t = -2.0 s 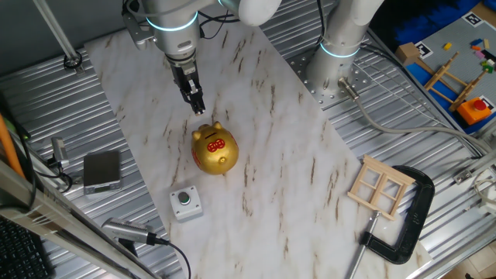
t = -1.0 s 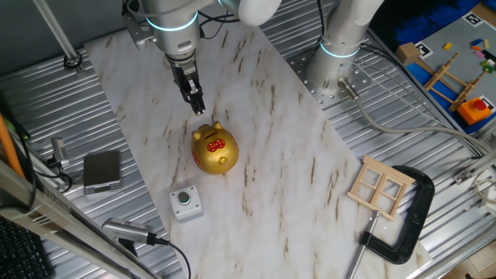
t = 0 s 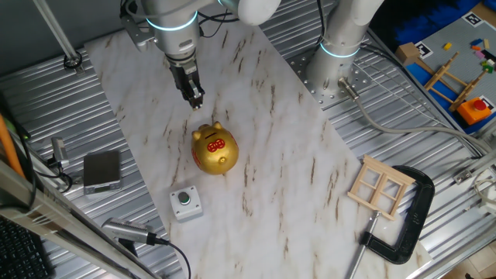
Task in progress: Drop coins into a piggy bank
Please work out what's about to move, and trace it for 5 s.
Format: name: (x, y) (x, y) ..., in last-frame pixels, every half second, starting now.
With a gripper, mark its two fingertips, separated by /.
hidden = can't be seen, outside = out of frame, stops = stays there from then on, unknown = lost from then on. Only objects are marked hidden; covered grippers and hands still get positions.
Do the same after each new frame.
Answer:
gripper: (197, 111)/(187, 96) (192, 104)/(192, 104) (192, 104)/(192, 104) (192, 104)/(192, 104) (192, 104)/(192, 104) (192, 104)/(192, 104) (192, 104)/(192, 104) (192, 104)/(192, 104) (189, 100)/(189, 100) (183, 95)/(183, 95) (178, 98)/(178, 98)

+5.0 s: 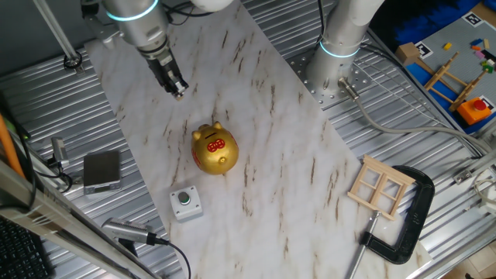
gripper: (178, 99)/(178, 99) (177, 101)/(177, 101) (176, 102)/(176, 102) (176, 102)/(176, 102) (177, 102)/(177, 102) (177, 104)/(177, 104) (176, 119)/(176, 119) (173, 137)/(173, 137) (176, 150)/(176, 150) stops

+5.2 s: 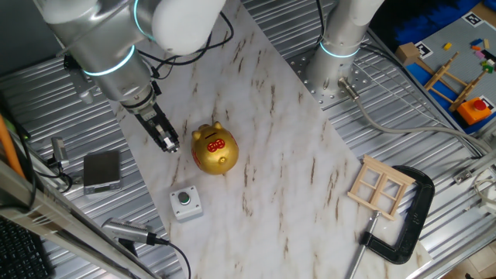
gripper: (177, 153)/(177, 153) (177, 153)/(177, 153) (177, 153)/(177, 153) (174, 158)/(174, 158) (170, 166)/(170, 166) (171, 170)/(171, 170) stops

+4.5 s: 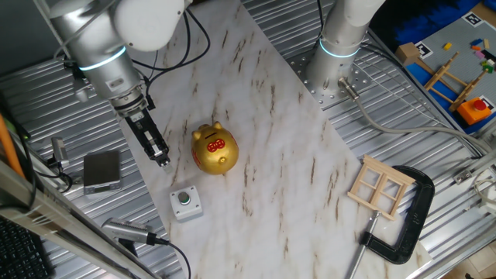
gripper: (170, 172)/(170, 172) (171, 172)/(171, 172) (171, 171)/(171, 171) (171, 172)/(171, 172) (171, 178)/(171, 178) (173, 184)/(173, 184) (175, 190)/(173, 187) (176, 192)/(174, 189) (179, 193)/(177, 190) stops

